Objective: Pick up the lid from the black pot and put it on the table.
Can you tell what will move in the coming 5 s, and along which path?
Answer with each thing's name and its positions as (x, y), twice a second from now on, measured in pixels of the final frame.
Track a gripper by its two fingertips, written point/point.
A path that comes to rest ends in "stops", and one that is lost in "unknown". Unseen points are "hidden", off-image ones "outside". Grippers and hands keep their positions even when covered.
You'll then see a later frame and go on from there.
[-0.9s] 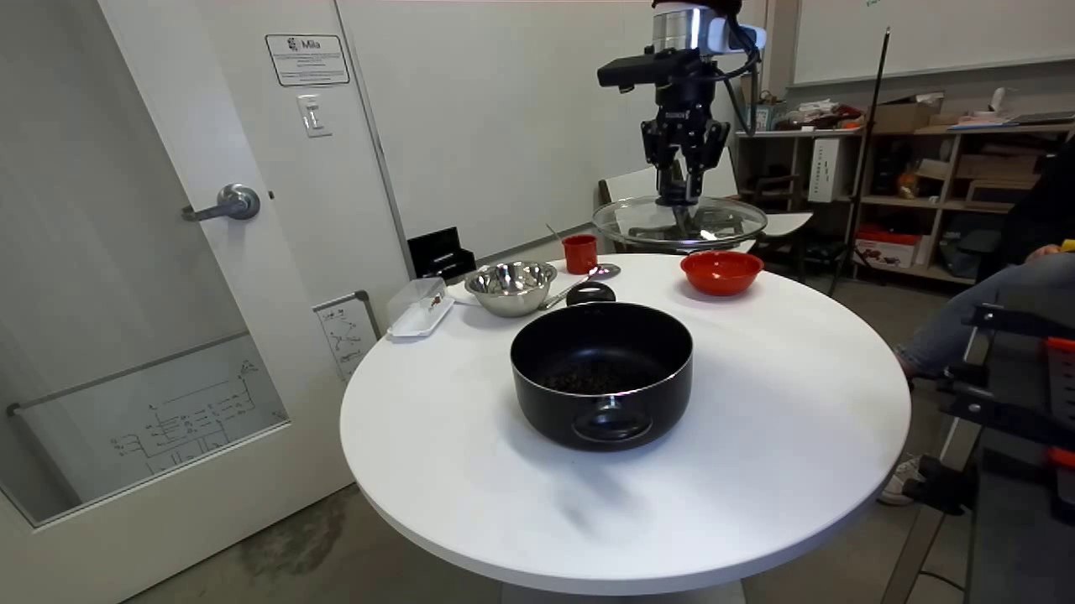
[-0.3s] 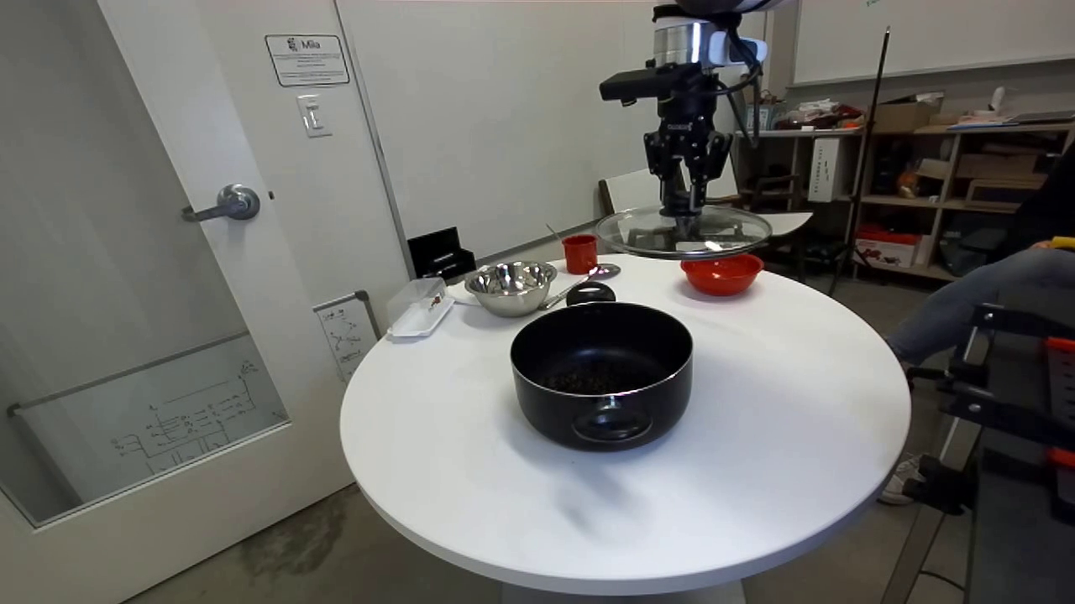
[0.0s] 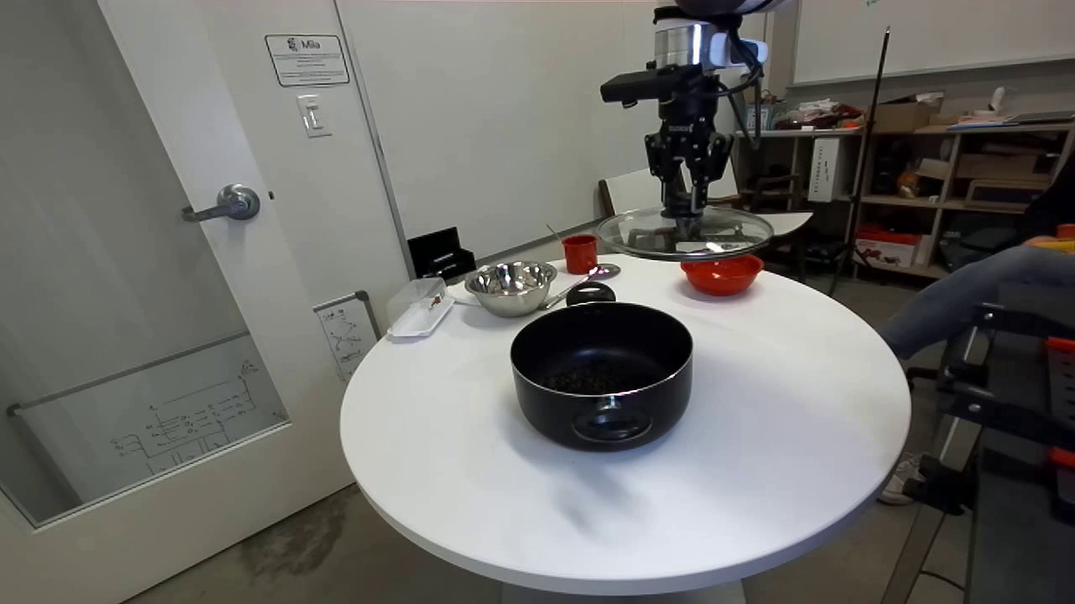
glass lid with black knob: (684, 232) (736, 226) (732, 237) (741, 262) (755, 281) (761, 294) (753, 307) (748, 313) (744, 317) (741, 321) (746, 327)
gripper: (695, 212)/(670, 207) (745, 207)/(726, 202) (739, 219)/(720, 213) (742, 248)/(723, 242) (759, 262)/(741, 256) (765, 278)/(746, 272) (755, 289)/(738, 282) (750, 300)/(734, 292) (746, 303)/(730, 293) (743, 306)/(729, 296) (746, 312)/(734, 302)

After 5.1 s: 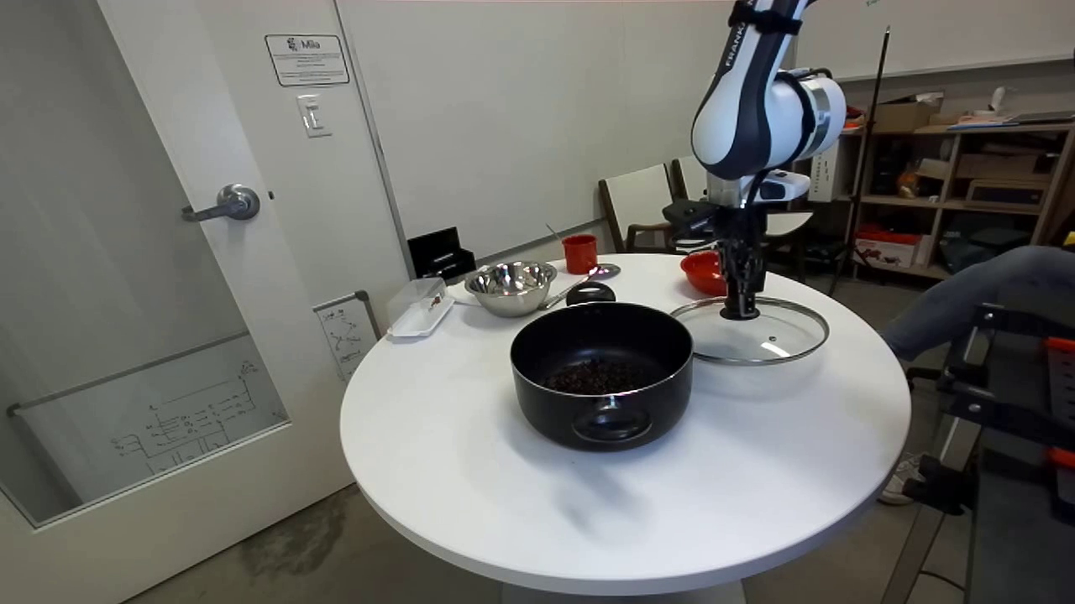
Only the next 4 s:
gripper: (747, 315)/(735, 304) (752, 323)/(740, 312) (751, 326)/(741, 315) (753, 324)/(736, 305) (738, 294)/(719, 275) (742, 228)/(712, 216) (732, 179)/(695, 172) stops

